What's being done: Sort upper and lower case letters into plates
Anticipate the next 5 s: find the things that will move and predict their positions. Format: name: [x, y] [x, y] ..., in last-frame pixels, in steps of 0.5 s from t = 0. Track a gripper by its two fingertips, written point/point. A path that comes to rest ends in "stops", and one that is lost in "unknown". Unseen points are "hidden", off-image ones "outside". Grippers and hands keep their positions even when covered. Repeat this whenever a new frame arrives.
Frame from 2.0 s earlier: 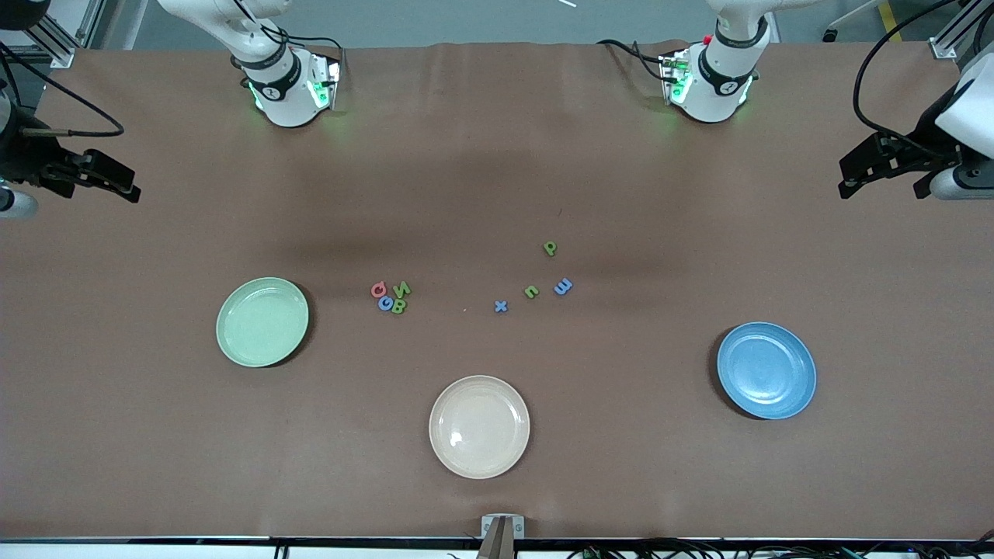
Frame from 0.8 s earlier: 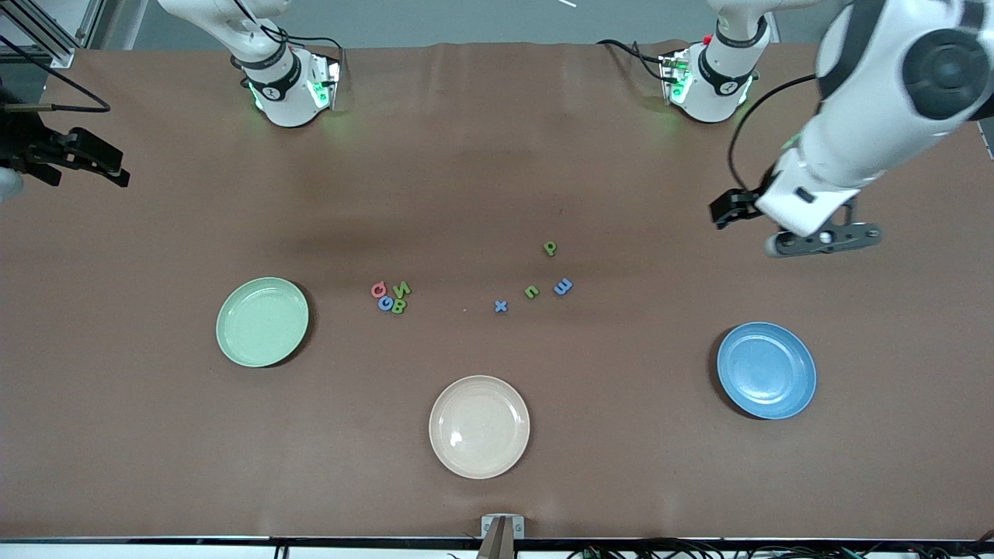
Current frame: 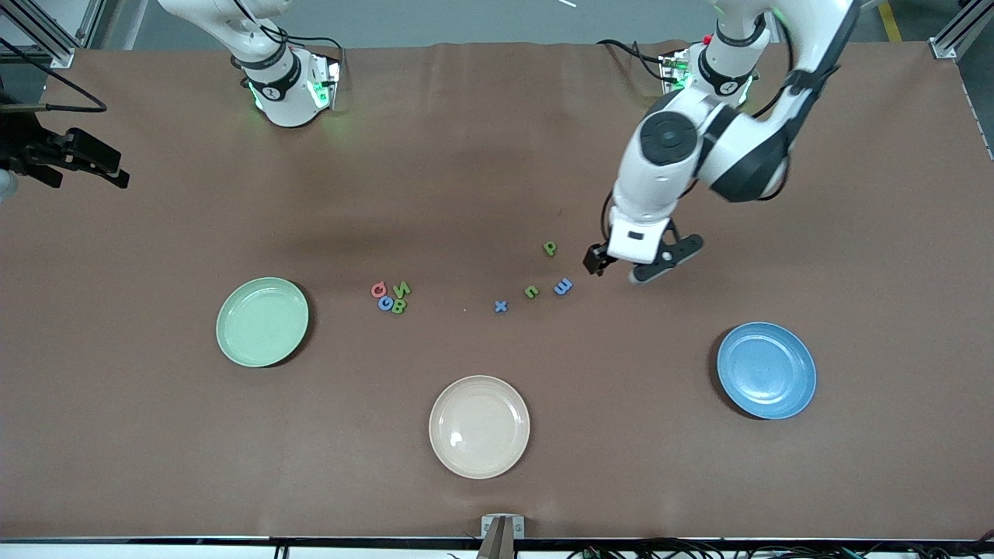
blue lowercase m: [562, 287] [562, 287] [562, 287] hidden hidden hidden hidden hidden [777, 359] stops
robot's left gripper: [597, 273]/[635, 251] [561, 287]/[588, 264] [551, 294]/[572, 273] [551, 291]/[569, 272] [551, 292]/[567, 276] [566, 310]/[576, 298] [659, 348]/[670, 335] [768, 354]/[783, 344] [771, 354]/[798, 338] [699, 353]/[733, 330] [588, 320]/[616, 294]
robot's right gripper: [64, 183]/[125, 183] [65, 183]/[126, 182] [69, 183]/[130, 182] [68, 183]/[130, 183] [68, 183]/[129, 183] [68, 183]/[129, 183] [67, 183]/[129, 183] [67, 183]/[129, 183] [67, 183]/[128, 183] [84, 221]/[141, 222] [156, 278]/[202, 284]

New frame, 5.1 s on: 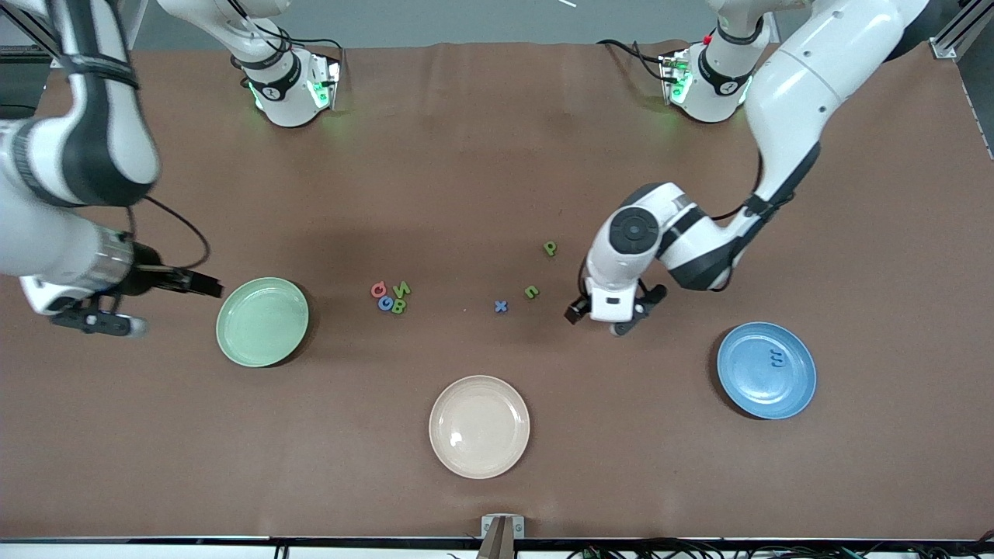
green lowercase u: [531, 292] hidden hidden hidden hidden hidden hidden hidden hidden [733, 365] [733, 365]
robot's left gripper: [577, 317]/[605, 292] [533, 300]/[554, 282] [527, 298]/[546, 283] [524, 296]/[540, 283] [537, 305]/[545, 298] [635, 350]/[643, 342] [720, 360]/[729, 353] [747, 359]/[757, 350] [701, 362]/[729, 333] [573, 332]/[600, 300] [523, 329]/[539, 296]
robot's right gripper: [172, 284]/[218, 291] [266, 297]/[306, 312] [277, 298]/[316, 315] [294, 303]/[332, 320] [321, 304]/[357, 323] [353, 312]/[387, 329] [378, 321]/[404, 334] [382, 316]/[409, 327] [383, 315]/[408, 327] [398, 300]/[421, 310] [397, 300]/[415, 308]

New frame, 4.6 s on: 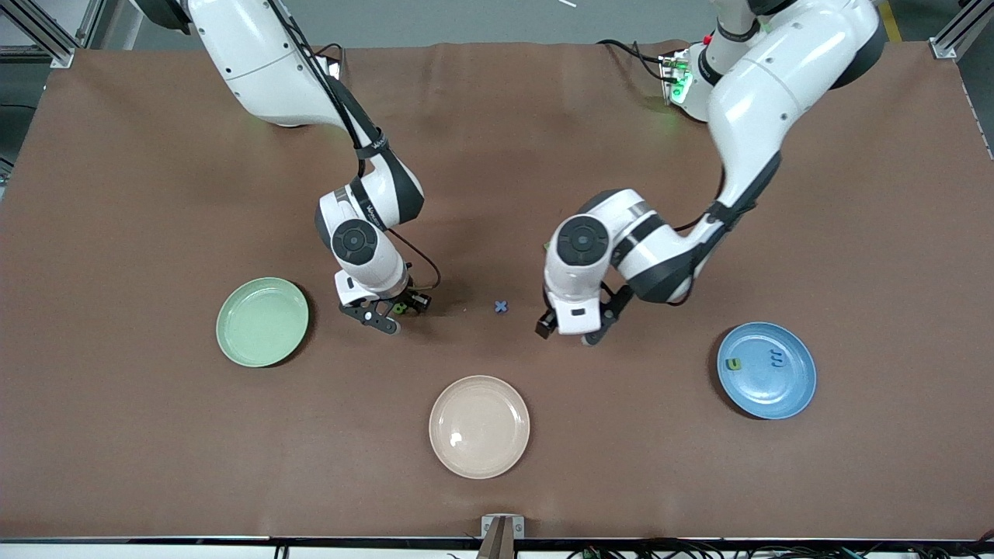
green uppercase B: [399, 306] hidden hidden hidden hidden hidden hidden hidden hidden hidden [267, 303]
robot's left gripper: [549, 329]/[574, 296] [517, 329]/[530, 295] [497, 320]/[507, 290] [496, 320]/[504, 294] [496, 316]/[503, 297] [501, 317]/[505, 307] [552, 338]/[557, 326] [659, 342]/[669, 333] [737, 354]/[748, 346] [757, 358]/[775, 346] [692, 346]/[725, 322]
robot's right gripper: [399, 298]/[420, 307] [395, 301]/[413, 310] [396, 305]/[407, 310] [329, 307]/[340, 312] [268, 309]/[280, 312] [251, 302]/[262, 305] [264, 300]/[275, 303] [246, 300]/[281, 309] [300, 298]/[334, 314] [335, 299]/[367, 317] [349, 289]/[381, 307]

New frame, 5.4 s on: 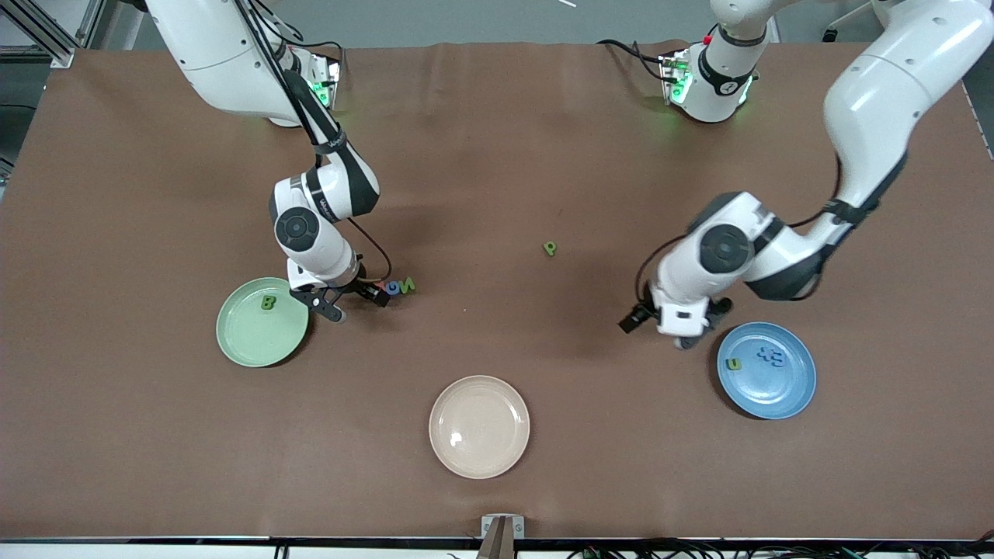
green lowercase p: [550, 248] [550, 248] hidden hidden hidden hidden hidden hidden hidden [752, 357] [752, 357]
red uppercase Q: hidden hidden hidden [377, 289] hidden hidden hidden hidden [283, 315] stops
robot's left gripper: [628, 324]/[657, 297] [550, 280]/[578, 261] [540, 261]/[566, 245] [539, 254]/[561, 241] [541, 253]/[558, 242] [544, 251]/[553, 246] [574, 286]/[583, 280] [669, 332]/[680, 326] [744, 347]/[755, 342] [752, 355]/[774, 347] [738, 363]/[779, 350]
robot's right gripper: [351, 284]/[381, 301] [363, 279]/[391, 296] [369, 282]/[389, 293] [372, 284]/[385, 293] [326, 294]/[339, 301] [269, 305]/[283, 311] [271, 311]/[284, 316] [268, 307]/[291, 317] [294, 300]/[327, 319] [350, 285]/[380, 308] [365, 276]/[392, 300]

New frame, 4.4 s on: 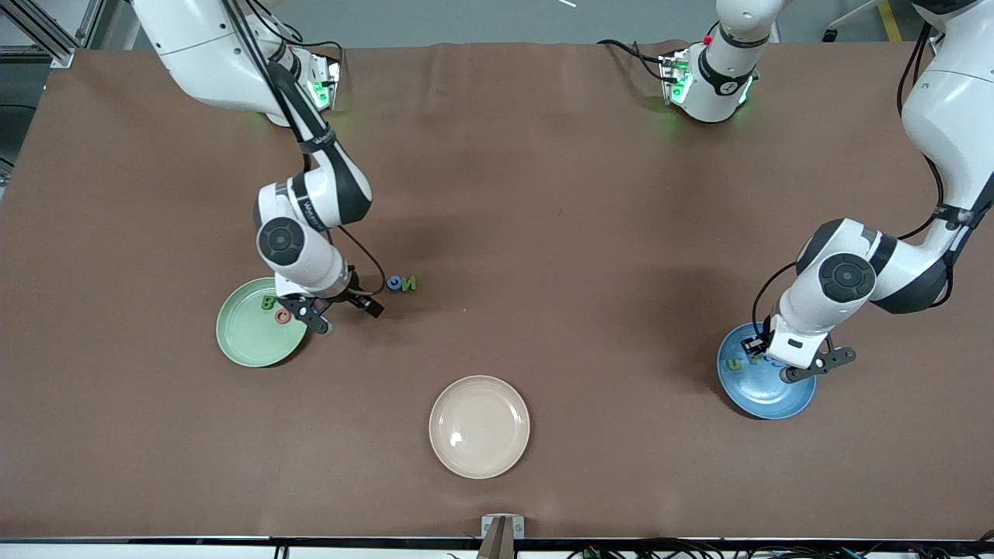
blue uppercase G: [395, 283] hidden hidden hidden hidden hidden hidden hidden [242, 320] hidden [242, 320]
robot's left gripper: [753, 355]/[772, 347] [739, 362]/[780, 348] [754, 373]/[801, 363] [754, 350]/[807, 345] [719, 357]/[772, 357] [711, 343]/[766, 343] [799, 296]/[863, 290] [807, 222]/[870, 217] [815, 200]/[877, 193] stops
robot's right gripper: [346, 287]/[377, 309] [363, 278]/[391, 301] [378, 271]/[405, 294] [383, 274]/[404, 293] [389, 279]/[400, 289] [338, 294]/[349, 302] [240, 313]/[253, 319] [230, 317]/[243, 323] [234, 319]/[247, 325] [230, 311]/[264, 327] [325, 297]/[356, 322]

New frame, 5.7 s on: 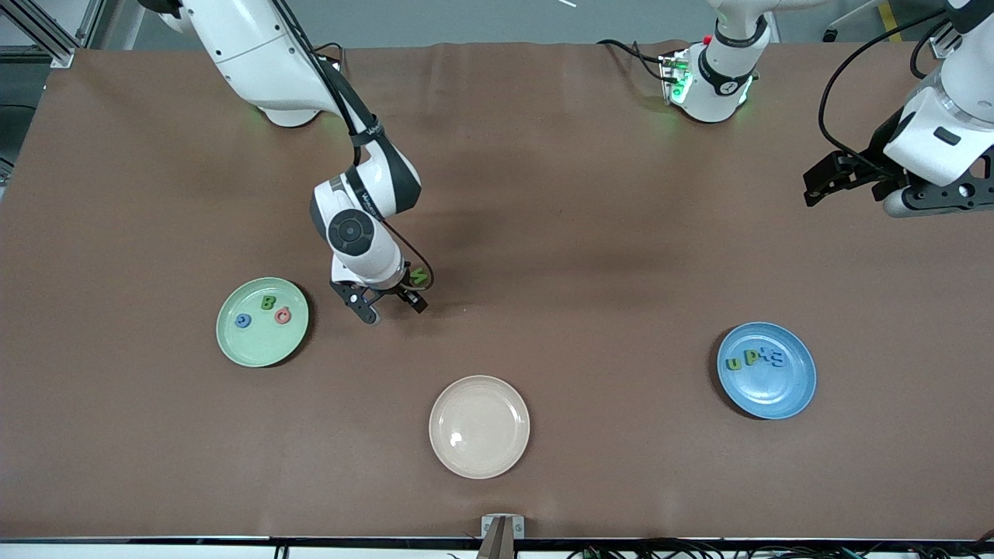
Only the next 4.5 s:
robot's right gripper: [394, 279]/[418, 304] [405, 267]/[426, 291] [411, 268]/[429, 289] [415, 272]/[423, 282] [361, 288]/[371, 298] [257, 315]/[268, 323] [241, 326]/[252, 333] [246, 327]/[257, 334] [246, 323]/[266, 335] [233, 320]/[265, 339]

